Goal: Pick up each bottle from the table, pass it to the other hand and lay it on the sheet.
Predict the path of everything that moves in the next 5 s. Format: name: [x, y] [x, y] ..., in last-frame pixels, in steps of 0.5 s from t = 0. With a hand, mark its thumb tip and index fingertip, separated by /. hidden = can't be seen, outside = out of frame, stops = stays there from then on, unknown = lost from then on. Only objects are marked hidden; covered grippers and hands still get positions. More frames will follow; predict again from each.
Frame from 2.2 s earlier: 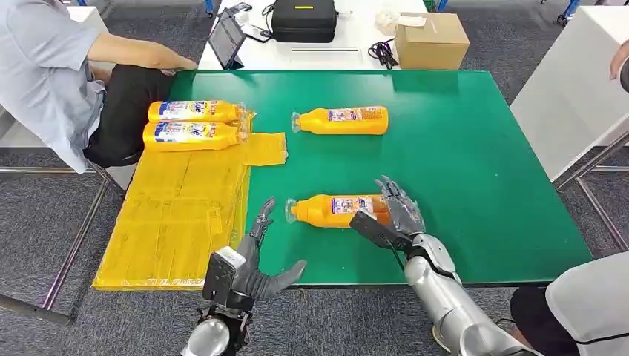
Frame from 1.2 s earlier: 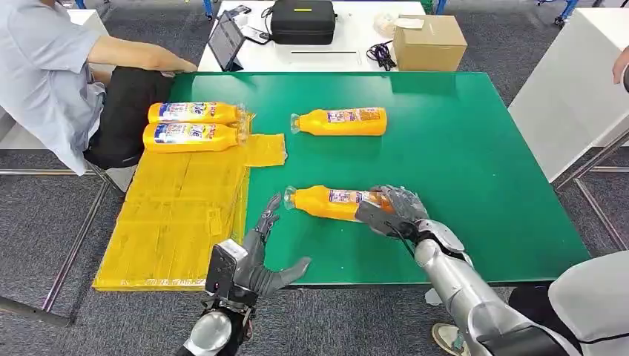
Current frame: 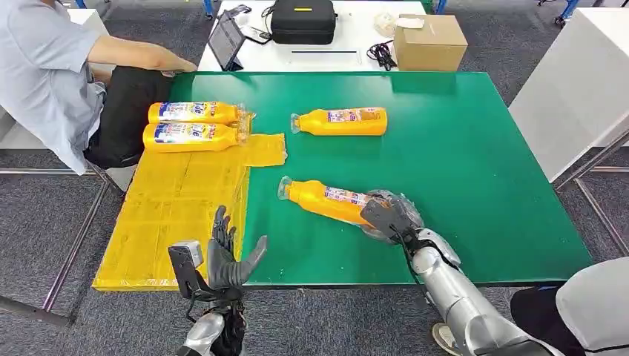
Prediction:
orange detergent bottle: [334, 204] [324, 200] [314, 197] [296, 193] [290, 193] [273, 203] [232, 220] [230, 219] [226, 222] stops
left robot hand: [264, 237]/[223, 207] [268, 242]/[236, 214] [272, 248]/[249, 221] [276, 245]/[255, 212] [277, 244]/[257, 210] [265, 238]/[239, 212] [246, 227]/[221, 185] [245, 225]/[219, 183] [241, 227]/[224, 198] stops
right robot hand: [362, 226]/[367, 193] [352, 224]/[358, 190] [343, 222]/[349, 188] [322, 217]/[330, 181] [316, 217]/[325, 181] [307, 229]/[310, 189] [270, 247]/[272, 204] [270, 247]/[270, 204] [269, 251]/[267, 207] [271, 260]/[275, 195] [273, 263]/[274, 197]

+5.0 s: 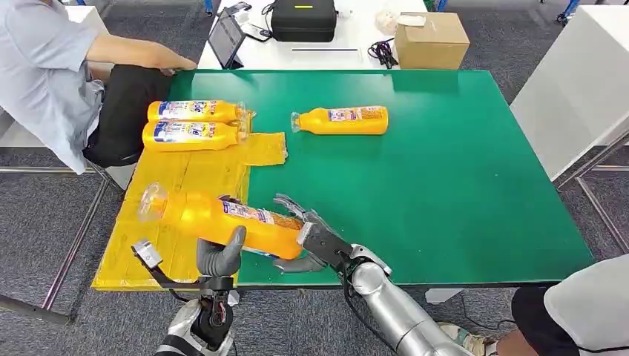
orange detergent bottle: [223, 223] [222, 207] [207, 189] [213, 199] [218, 208] [221, 214] [222, 209] stops
orange detergent bottle: [341, 121] [341, 121] [341, 121] [341, 121] [341, 121] [341, 121] [341, 121] [341, 121] [342, 121] [344, 121] [359, 147]
white handheld controller: hidden hidden [607, 161] [588, 178] [569, 196] [561, 203] [589, 165] [621, 118] hidden hidden hidden
left robot hand: [241, 227]/[224, 198] [247, 219]/[224, 187] [212, 209]/[217, 167] [220, 214]/[226, 176] [229, 218]/[235, 185] [234, 220]/[241, 188] [235, 217]/[243, 186] [243, 214]/[252, 181] [258, 215]/[258, 170] [272, 221]/[239, 166] [269, 220]/[208, 164]
right robot hand: [273, 263]/[274, 197] [283, 260]/[288, 196] [300, 254]/[312, 190] [299, 253]/[312, 188] [298, 251]/[312, 186] [298, 250]/[312, 185] [299, 249]/[313, 184] [302, 249]/[316, 185] [309, 246]/[328, 187] [326, 234]/[356, 184] [343, 223]/[384, 180]
human hand on the left: [187, 65]/[197, 67] [187, 65]/[197, 67] [187, 65]/[197, 67] [187, 66]/[197, 68] [187, 66]/[197, 68] [188, 67]/[198, 69] [188, 68]/[198, 70] [187, 67]/[197, 69] [213, 75]/[219, 81] [278, 99]/[275, 113] [328, 138]/[318, 156]
human hand on the right: outside outside [596, 95]/[566, 113] [571, 119]/[543, 136] [546, 143]/[521, 158] [535, 152]/[511, 166] [573, 107]/[548, 121] [621, 51]/[595, 67] outside outside outside

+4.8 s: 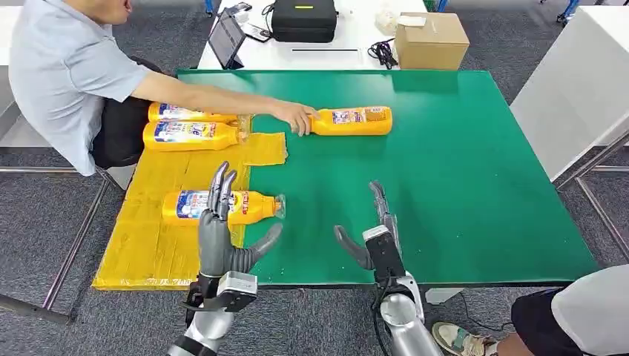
orange detergent bottle: [222, 207] [222, 207] [221, 207] [201, 184] [188, 168] stops
orange detergent bottle: [345, 121] [354, 188] [351, 216] [351, 216] [351, 216] [351, 216] [351, 216] [351, 216] [351, 216] [352, 210] [354, 205]
left robot hand: [280, 225]/[227, 163] [280, 233]/[225, 176] [300, 254]/[256, 192] [312, 259]/[271, 194] [314, 257]/[275, 194] [316, 265]/[282, 201] stops
right robot hand: [336, 227]/[372, 183] [356, 233]/[395, 187] [372, 242]/[394, 191] [363, 240]/[367, 184] [349, 240]/[349, 185] [355, 245]/[353, 193] [364, 246]/[361, 195] [368, 244]/[365, 193] [368, 240]/[370, 191] [371, 235]/[374, 192] [375, 231]/[379, 193]
human hand on the left: [316, 113]/[309, 133] [311, 180]/[319, 191] [280, 202]/[286, 215] [243, 173]/[246, 189] [206, 81]/[212, 92] [182, 50]/[182, 59] [177, 64]/[180, 70] [179, 64]/[187, 68] stops

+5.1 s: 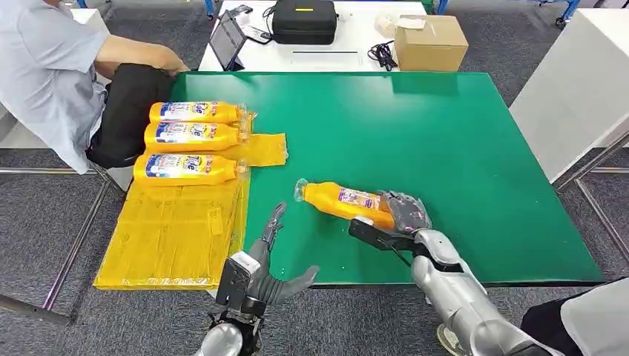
orange detergent bottle: [355, 205] [355, 200] [305, 209] [290, 213] [277, 222] [275, 225] [272, 228] [271, 223] [277, 227] [254, 223] [229, 217]
left robot hand: [317, 267]/[284, 204] [313, 259]/[275, 196] [298, 258]/[270, 210] [304, 269]/[276, 226] [294, 253]/[250, 221] [285, 246]/[243, 218] [276, 240]/[237, 215] [283, 229]/[239, 209] [291, 232]/[249, 210] [269, 226]/[221, 208] [247, 219]/[195, 205]
right robot hand: [376, 230]/[380, 193] [374, 224]/[380, 192] [325, 250]/[332, 205] [313, 256]/[319, 208] [301, 266]/[306, 217] [296, 269]/[303, 221] [292, 273]/[300, 224] [289, 268]/[299, 222] [288, 282]/[298, 216] [310, 275]/[332, 219] [332, 266]/[364, 219]

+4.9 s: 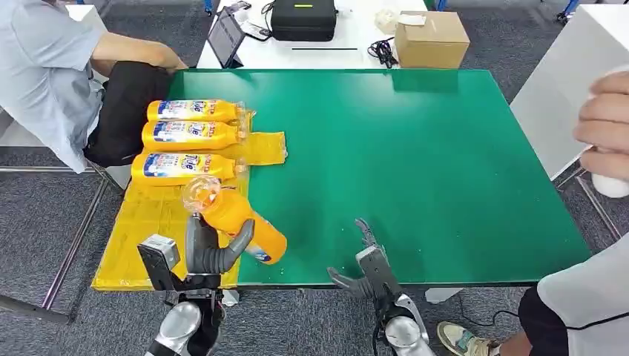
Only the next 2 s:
orange detergent bottle: [235, 220] [206, 202] [178, 219] [185, 218] [191, 217]
white handheld controller: [612, 143] [583, 157] [537, 178] [531, 180] [527, 182]
left robot hand: [251, 221]/[200, 207] [234, 210]/[177, 201] [211, 226]/[216, 192] [218, 229]/[226, 197] [224, 231]/[233, 202]
right robot hand: [328, 269]/[359, 220] [346, 254]/[384, 211] [370, 223]/[419, 188] [367, 220]/[416, 183] [365, 217]/[414, 180]
human hand on the right: [619, 75]/[591, 89] [572, 89]/[544, 111] [517, 131]/[494, 147] [512, 136]/[489, 153] [507, 140]/[486, 157]

